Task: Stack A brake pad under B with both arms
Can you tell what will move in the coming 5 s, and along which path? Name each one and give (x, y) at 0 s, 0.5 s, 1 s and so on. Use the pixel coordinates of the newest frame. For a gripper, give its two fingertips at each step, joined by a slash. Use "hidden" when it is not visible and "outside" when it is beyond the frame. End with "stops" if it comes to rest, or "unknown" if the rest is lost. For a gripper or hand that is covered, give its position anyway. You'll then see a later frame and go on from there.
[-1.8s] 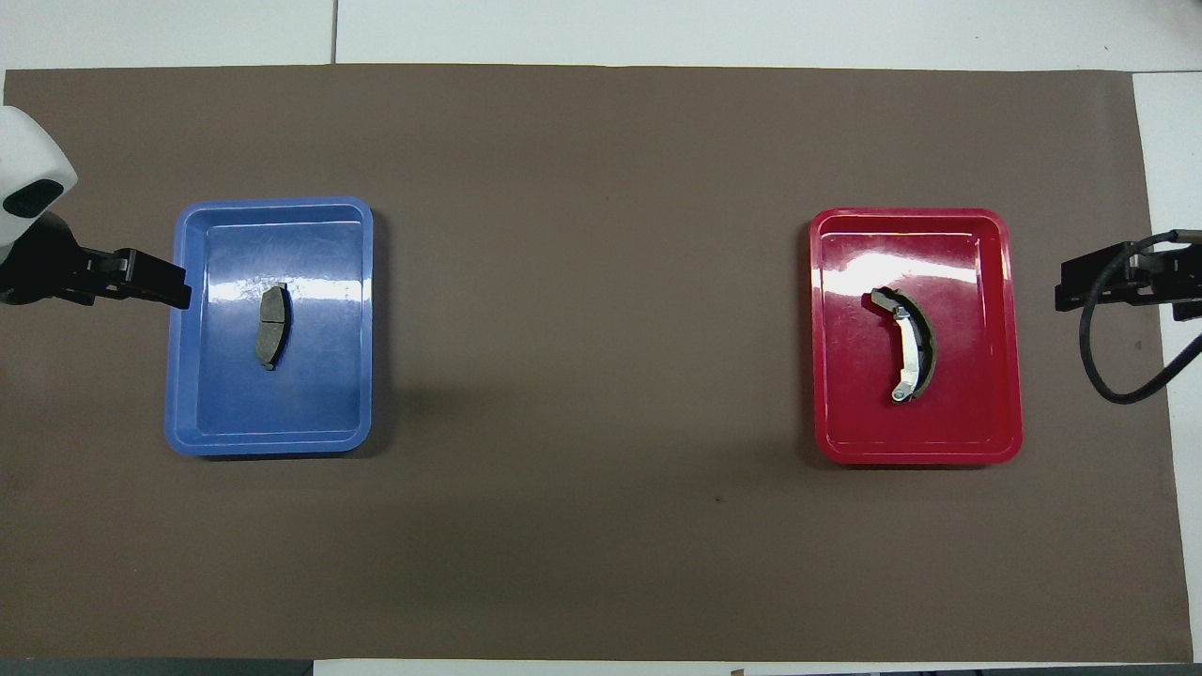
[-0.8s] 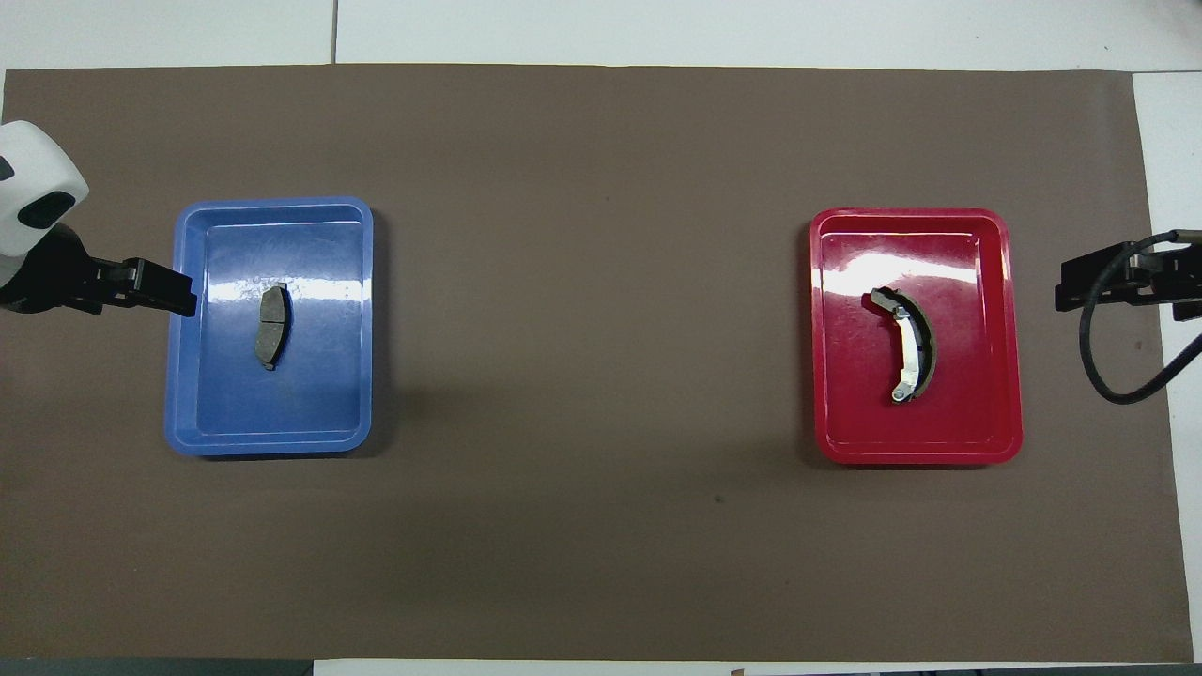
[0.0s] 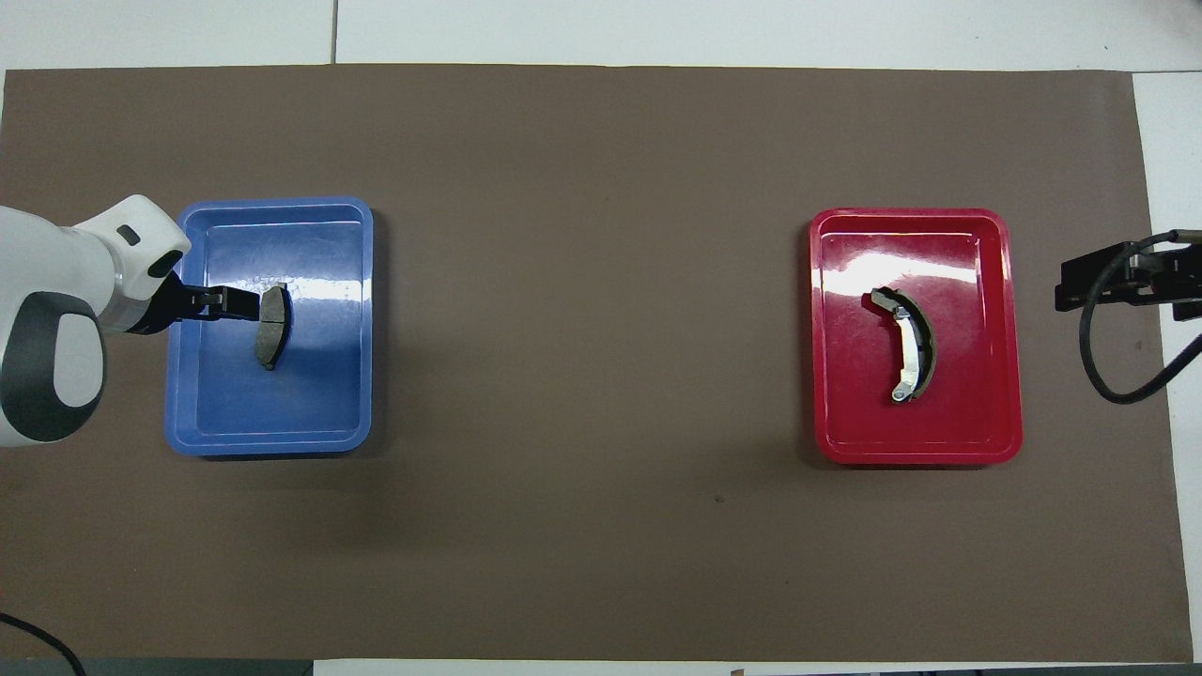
small dark grey brake pad: (272, 327) (272, 327) (272, 327) (271, 329) (277, 315) (424, 321) (539, 340) hidden (556, 344) stops
robot's left gripper: (246, 308)/(173, 309) (285, 315)/(220, 316) (296, 320)/(234, 321) (280, 334)/(252, 332) (280, 329)/(252, 326) (430, 315)/(399, 313) (533, 334)/(504, 333) (579, 352)/(548, 353) (569, 338)/(501, 344) (382, 326)/(304, 316) (220, 335)/(124, 321)
robot's right gripper: (1177, 307)/(1066, 298) (1177, 307)/(1066, 298) (1177, 307)/(1066, 298) (1177, 307)/(1066, 298) (1177, 307)/(1066, 298) (1161, 299)/(1056, 289) (1073, 314)/(991, 309) (968, 322)/(899, 324) (955, 336)/(889, 341) (935, 343)/(891, 348) (924, 338)/(894, 338)

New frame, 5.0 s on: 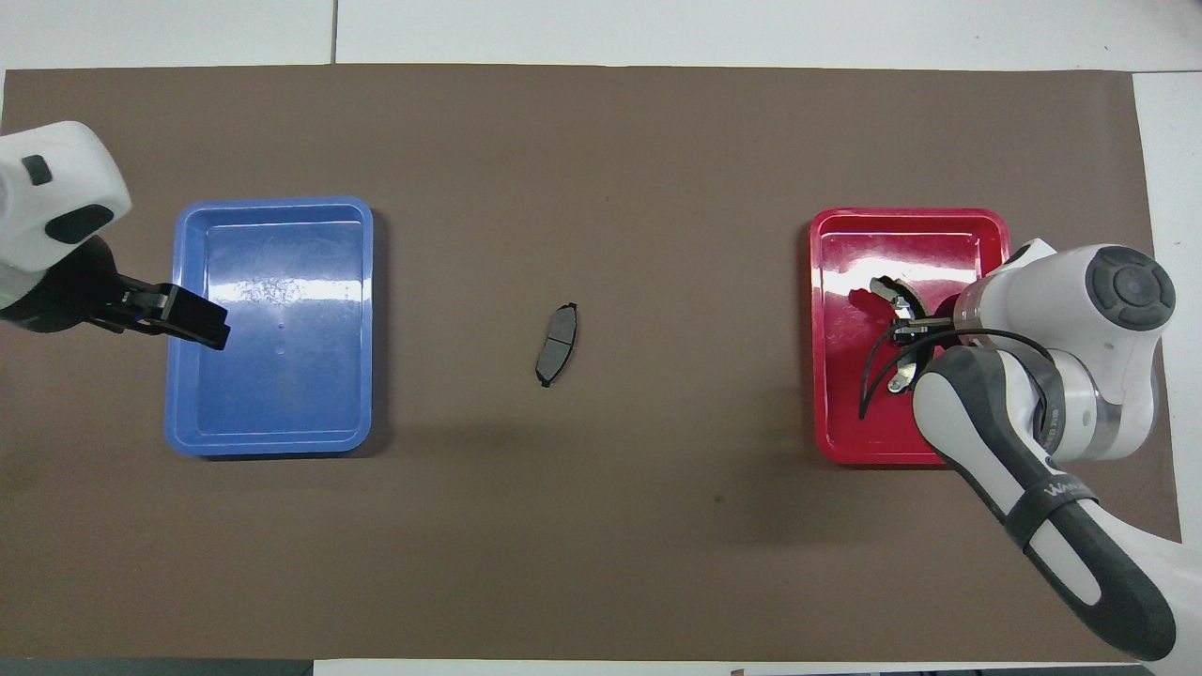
curved silver and black brake shoe: (905, 332) (815, 305) (669, 293) hidden hidden (561, 331) stops
robot's left gripper: (209, 335)/(112, 320) (137, 346)/(42, 324) (145, 354)/(52, 332) (144, 337)/(50, 316) (144, 293)/(44, 281) (141, 294)/(40, 289) (129, 293)/(28, 288) stops
robot's right gripper: (922, 336)/(892, 336) (832, 316)/(799, 310) (685, 306)/(655, 296) (628, 323)/(600, 312) (600, 349)/(572, 337) (591, 350)/(564, 337) (587, 354)/(560, 341) (595, 355)/(545, 330) (657, 313)/(592, 284) (878, 247)/(794, 226) (1103, 280)/(997, 263)

